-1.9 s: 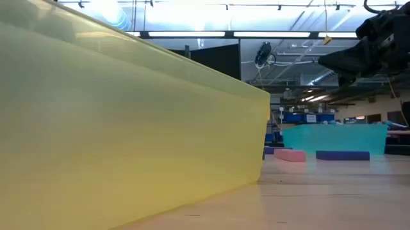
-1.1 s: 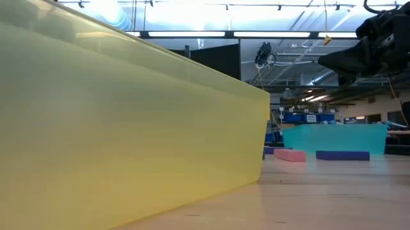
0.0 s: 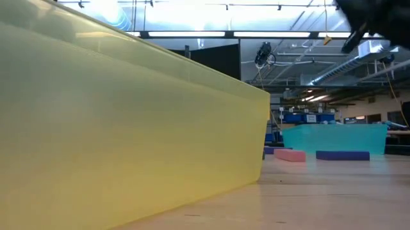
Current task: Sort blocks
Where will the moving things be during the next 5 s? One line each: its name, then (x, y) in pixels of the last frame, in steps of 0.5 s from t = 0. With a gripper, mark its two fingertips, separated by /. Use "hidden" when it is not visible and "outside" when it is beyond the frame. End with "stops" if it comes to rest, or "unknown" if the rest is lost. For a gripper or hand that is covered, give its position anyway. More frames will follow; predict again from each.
dark blue block: (343, 155) (343, 155) (343, 155) (343, 155) (343, 155) (343, 155) (343, 155) (343, 156) (333, 136) (274, 76) (164, 95)
robot's left gripper: (114, 70)/(114, 69) (109, 21)/(109, 21) (121, 21)/(121, 20) (140, 31)/(140, 31) (168, 41)/(168, 40) (172, 43)/(174, 38) (172, 41)/(174, 36) (172, 41)/(174, 35) (172, 44)/(174, 38) (169, 56)/(171, 50) (156, 83)/(160, 79)
robot's right gripper: outside (305, 1)/(303, 3) (299, 49)/(298, 51) (308, 93)/(307, 95) (331, 120)/(330, 121) (350, 144)/(342, 143) (345, 154)/(329, 148) (343, 162)/(330, 157) (336, 151)/(330, 149) (265, 62)/(260, 71) (181, 31)/(172, 49)

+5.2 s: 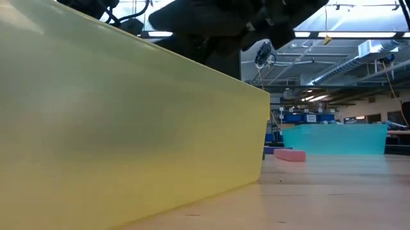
dark blue block: (119, 128) (80, 190) stops
robot's left gripper: (157, 84)/(161, 79) (141, 100)/(142, 100) (131, 123)/(119, 129) (136, 134)/(123, 138) (134, 150)/(121, 154) (128, 159)/(122, 160) (168, 119)/(166, 120) (121, 87)/(125, 88) (91, 118)/(101, 121) (131, 91)/(140, 85) (134, 61)/(136, 51)
robot's right gripper: (159, 22)/(145, 52) outside/(187, 0) outside/(239, 10) (274, 10)/(264, 25) (276, 11)/(265, 25) (275, 11)/(265, 26) outside/(275, 2) (274, 19)/(267, 31) (243, 56)/(239, 65) (244, 132)/(239, 130) (246, 168)/(242, 162)

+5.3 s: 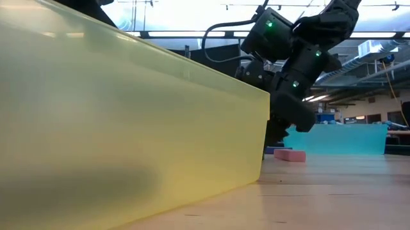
dark blue block: (80, 190) (80, 190) (78, 191) (69, 195) (64, 197) (64, 197) (64, 197) (95, 200) (113, 201) stops
yellow translucent bin: (122, 118) (122, 118) (119, 118) (109, 118) (106, 118) (106, 118) (106, 118) (127, 116) (135, 115) stops
green block: (254, 155) (280, 107) (307, 79) hidden hidden hidden hidden hidden hidden hidden hidden
robot's left gripper: (128, 51)/(122, 38) (95, 58)/(82, 40) (7, 91)/outside outside outside outside outside outside outside outside outside
robot's right gripper: (244, 164)/(242, 161) (252, 93)/(253, 91) (318, 84)/(323, 82) (310, 97)/(327, 91) (292, 86)/(307, 84) (285, 81)/(299, 80) (283, 78)/(295, 77) stops

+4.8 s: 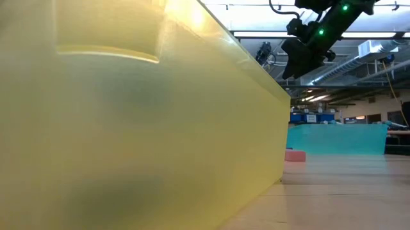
pink block: (290, 155) (290, 155) (290, 155) (290, 155) (290, 155) (290, 155) (295, 153) (298, 152) hidden hidden hidden
robot's left gripper: outside outside (44, 20)/(29, 10) (140, 77)/(138, 75) (133, 51)/(133, 42) (109, 7)/outside (107, 8)/outside (107, 8)/outside (107, 8)/outside outside outside
robot's right gripper: (284, 78)/(295, 77) (284, 78)/(294, 77) (282, 76)/(292, 76) (275, 69)/(285, 70) (269, 78)/(277, 82) (275, 118)/(287, 122) (281, 147)/(300, 150) (282, 164)/(301, 163) (289, 159)/(293, 159) (182, 69)/(185, 72) (116, 56)/(119, 59)

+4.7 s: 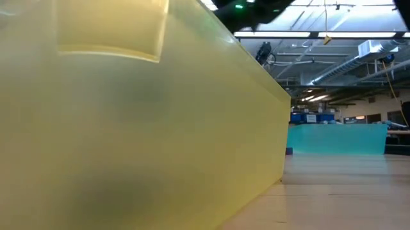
robot's left gripper: outside outside outside outside outside (102, 35)/(107, 32) (90, 108)/(91, 110) (84, 140)/(82, 143) (77, 160)/(74, 164) (77, 163)/(76, 165) (135, 99)/(137, 99)
robot's right gripper: (152, 55)/(155, 58) (104, 63)/(108, 66) (110, 84)/(114, 87) (95, 59)/(108, 74) (116, 39)/(127, 50) (214, 29)/(219, 41) outside/(261, 12) outside/(262, 11) outside/(262, 11) outside/(263, 12) outside

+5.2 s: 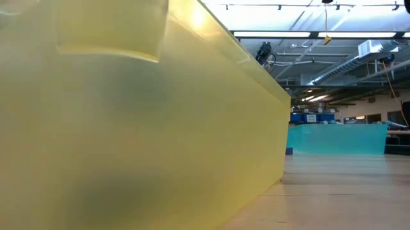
green block: hidden hidden (302, 98) hidden hidden (325, 149) (325, 149) (325, 149) (322, 149) stops
robot's left gripper: (181, 81)/(185, 79) (271, 85)/(276, 82) (304, 104)/(310, 100) (306, 101)/(322, 86) (275, 40)/(281, 30) (189, 9)/outside (147, 18)/(149, 6) (134, 21)/(136, 10) (133, 19)/(134, 8) (132, 37)/(134, 27) (135, 57)/(138, 48)
robot's right gripper: outside outside outside outside outside (260, 29)/(266, 38) (255, 105)/(263, 108) (267, 147)/(275, 144) (268, 157)/(273, 155) (248, 125)/(251, 126) (185, 1)/(183, 15)

